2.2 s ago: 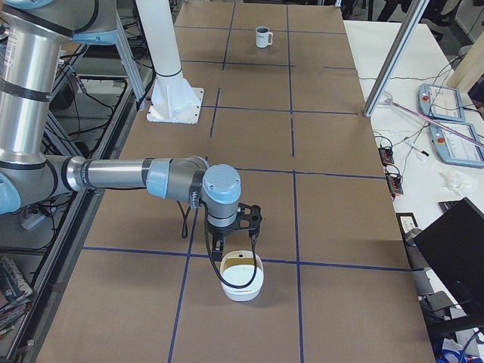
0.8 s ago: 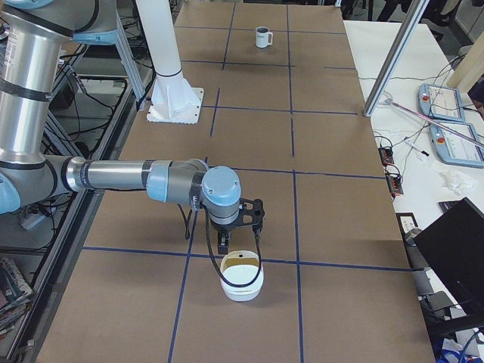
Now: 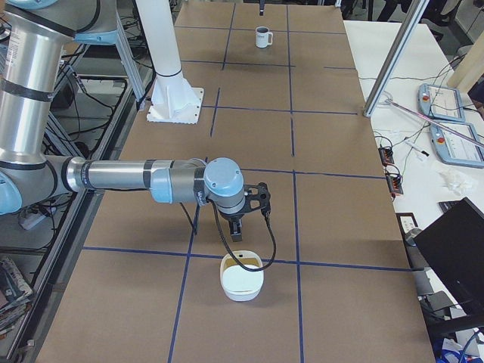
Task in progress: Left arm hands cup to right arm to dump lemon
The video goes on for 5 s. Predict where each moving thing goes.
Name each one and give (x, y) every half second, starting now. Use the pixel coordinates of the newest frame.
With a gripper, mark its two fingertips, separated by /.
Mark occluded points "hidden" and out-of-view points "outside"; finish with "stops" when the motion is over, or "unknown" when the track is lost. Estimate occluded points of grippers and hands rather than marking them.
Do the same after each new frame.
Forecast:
white mug: (263, 37) (263, 37) (263, 37) (267, 37) (273, 40) (275, 57) (278, 68) (281, 74) (282, 79) (279, 81) (272, 83)
robot's left gripper: (261, 12)/(261, 17) (263, 23)/(263, 29) (261, 29)/(261, 35) (263, 34)/(263, 35) (276, 34)/(276, 34) (278, 51)/(278, 51) (276, 64)/(276, 65) (278, 68)/(278, 68) (279, 72)/(280, 73) (272, 74)/(272, 74) (264, 76)/(264, 76)
robot's right gripper: (235, 208)/(238, 234) (235, 207)/(238, 234) (234, 207)/(238, 233) (234, 207)/(238, 233) (238, 195)/(245, 220) (253, 176)/(266, 197) (272, 137)/(283, 154) (267, 110)/(277, 124) (253, 92)/(261, 103) (250, 85)/(258, 96) (252, 83)/(259, 94)

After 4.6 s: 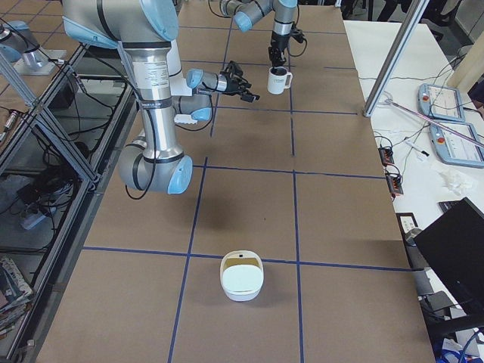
white mug: (278, 81) (270, 83) (263, 85) (259, 86) (259, 86) (259, 91) (260, 106) (258, 143) (255, 192) (251, 225) (249, 231)
robot's left gripper: (270, 74)/(271, 75) (263, 76)/(264, 77) (258, 78)/(258, 79) (256, 79)/(256, 79) (254, 77)/(256, 79) (250, 64)/(257, 70) (256, 57)/(263, 64) (260, 59)/(268, 66) stops
robot's right gripper: (250, 84)/(258, 95) (252, 83)/(259, 94) (253, 85)/(259, 96) (254, 86)/(260, 96) (255, 87)/(261, 96) (255, 90)/(261, 99) (258, 103)/(262, 114) (260, 139)/(264, 154) (256, 186)/(258, 206) (249, 217)/(248, 240) (250, 215)/(246, 236)

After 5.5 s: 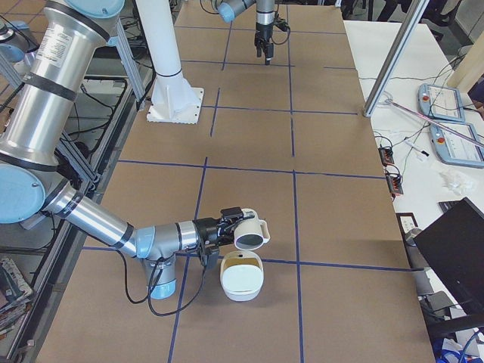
white mug: (250, 231) (247, 232) (245, 233) (243, 235) (242, 236) (247, 230) (255, 218) (268, 187) (281, 156) (291, 126) (275, 110)
robot's right gripper: (255, 215)/(248, 229) (255, 220)/(247, 226) (250, 228)/(242, 227) (248, 234)/(240, 228) (249, 233)/(240, 224) (250, 229)/(241, 221) (266, 211)/(257, 213) (286, 183)/(276, 194) (301, 137)/(290, 152) (293, 113)/(287, 131) (271, 96)/(270, 112)

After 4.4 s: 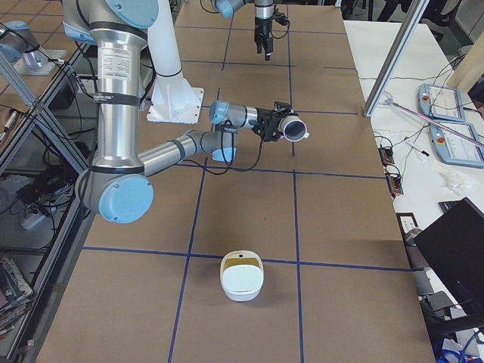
white mug: (293, 129) (277, 112) (263, 97) (263, 95) (264, 93) (264, 91) (265, 90) (265, 89) (265, 88) (265, 81) (265, 73)
robot's left gripper: (261, 55)/(269, 61) (261, 55)/(269, 61) (263, 57)/(272, 62) (269, 65)/(279, 72) (264, 71)/(273, 79) (261, 75)/(268, 82) (261, 77)/(267, 83) (263, 80)/(264, 81) (263, 80)/(263, 80) (261, 75)/(262, 76) (261, 64)/(262, 64)
robot's right gripper: (296, 116)/(289, 134) (273, 97)/(272, 113) (262, 96)/(264, 108) (261, 95)/(264, 105) (263, 93)/(265, 103) (264, 92)/(267, 102) (264, 90)/(267, 100) (265, 89)/(268, 99) (264, 88)/(267, 100) (263, 93)/(266, 105) (263, 93)/(267, 105)

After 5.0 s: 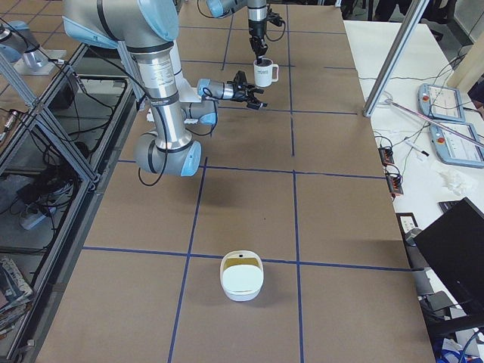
white mug: (265, 73) (269, 58) (272, 42) (270, 33) (266, 30) (267, 34) (267, 38) stops
robot's left gripper: (261, 64)/(262, 64) (267, 46)/(267, 46) (272, 31)/(272, 32) (267, 21)/(267, 21) (264, 25)/(264, 26) (267, 30)/(267, 30) (266, 34)/(266, 34) (266, 29)/(268, 34) (272, 15)/(275, 19) outside/(273, 2) outside
robot's right gripper: (263, 93)/(267, 105) (271, 90)/(275, 103) (280, 101)/(285, 115) (285, 122)/(291, 138) (285, 131)/(290, 150) (284, 131)/(289, 150) (283, 131)/(288, 150) (283, 129)/(288, 148) (287, 135)/(290, 156) (265, 182)/(268, 204) (233, 207)/(237, 231)

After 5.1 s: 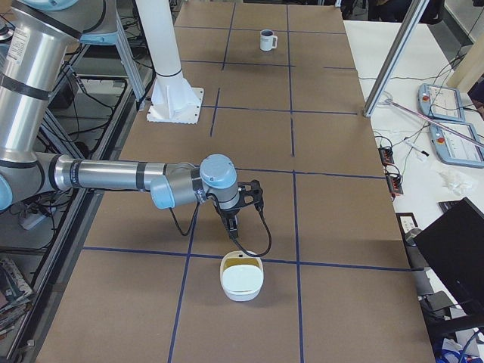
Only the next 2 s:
robot's right gripper: (230, 209)/(233, 233) (227, 210)/(231, 235) (225, 217)/(227, 243) (222, 221)/(223, 247) (219, 222)/(220, 248)

